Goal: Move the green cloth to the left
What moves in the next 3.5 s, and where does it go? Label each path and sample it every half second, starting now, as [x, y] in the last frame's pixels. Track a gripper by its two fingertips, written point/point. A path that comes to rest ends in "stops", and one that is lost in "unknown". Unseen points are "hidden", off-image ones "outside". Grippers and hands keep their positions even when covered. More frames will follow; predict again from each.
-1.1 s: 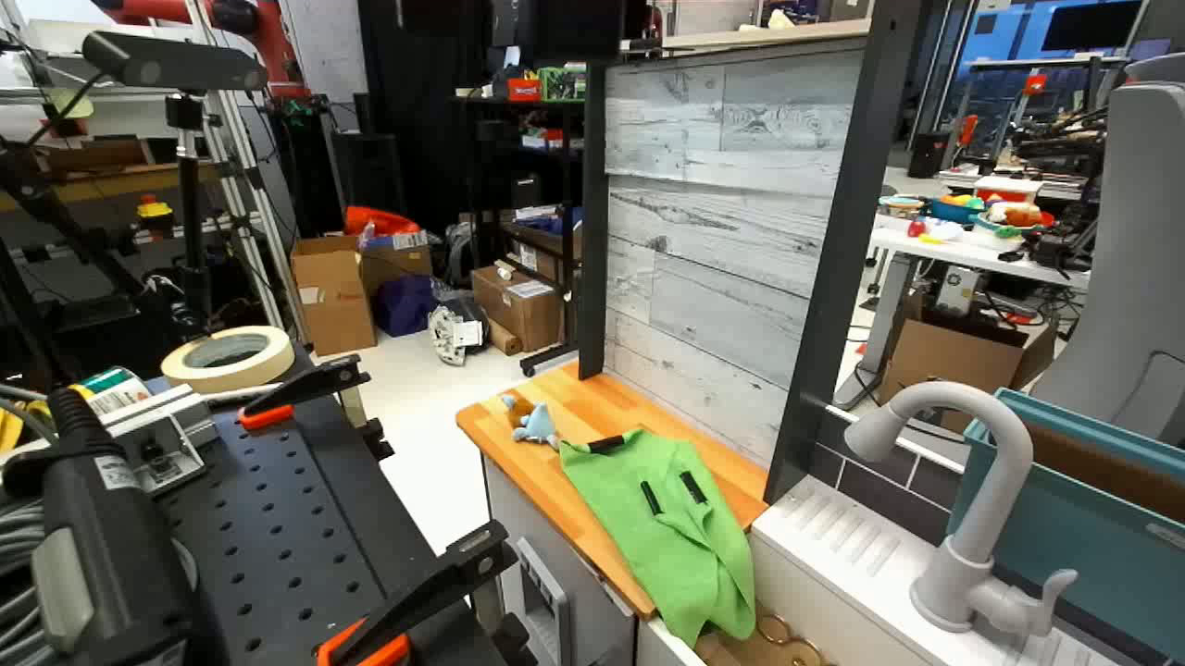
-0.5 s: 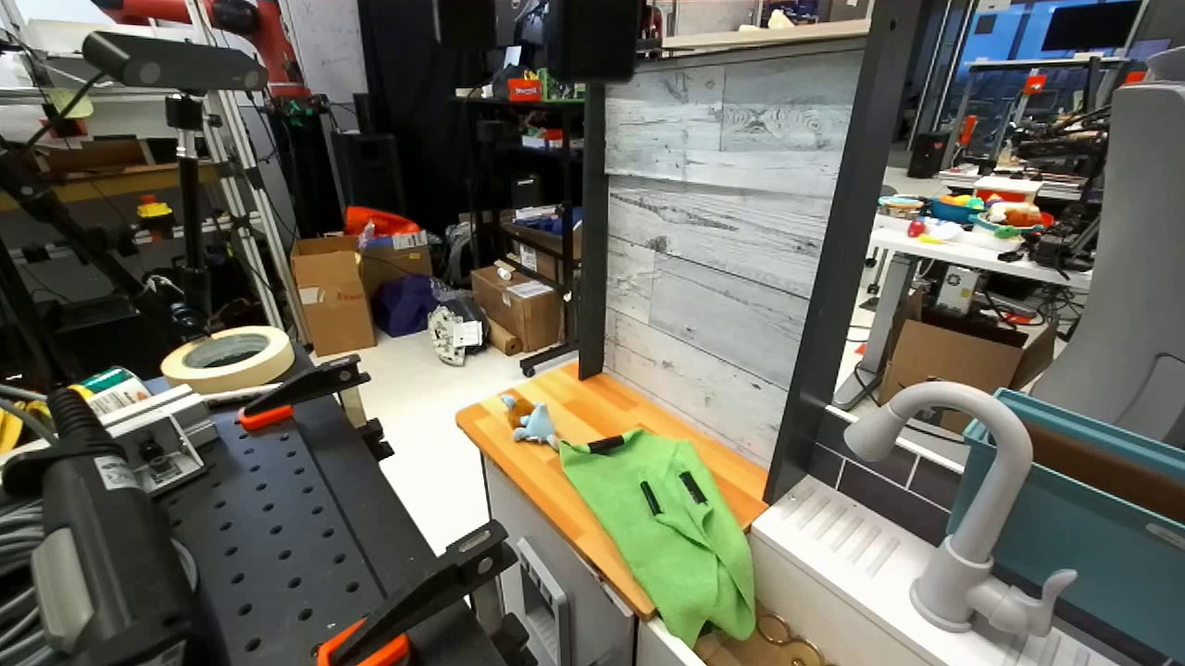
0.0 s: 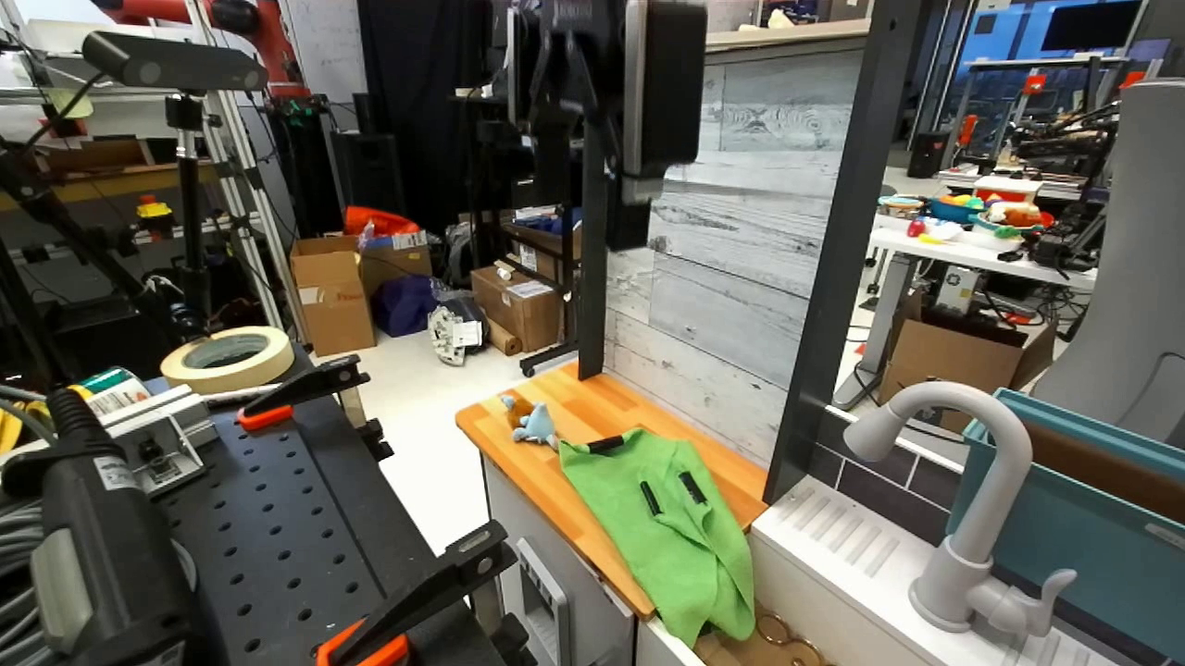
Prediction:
green cloth: [667, 524] [667, 524] [667, 524] [667, 523] [670, 511] [656, 485] [641, 460] [628, 437]
gripper: [624, 247]/[557, 206] [623, 397]/[581, 350] [655, 530]/[618, 472] [684, 567]/[648, 510] [688, 547]/[656, 496] [676, 508]/[645, 464] [650, 469]/[621, 433] [644, 444]/[615, 411]

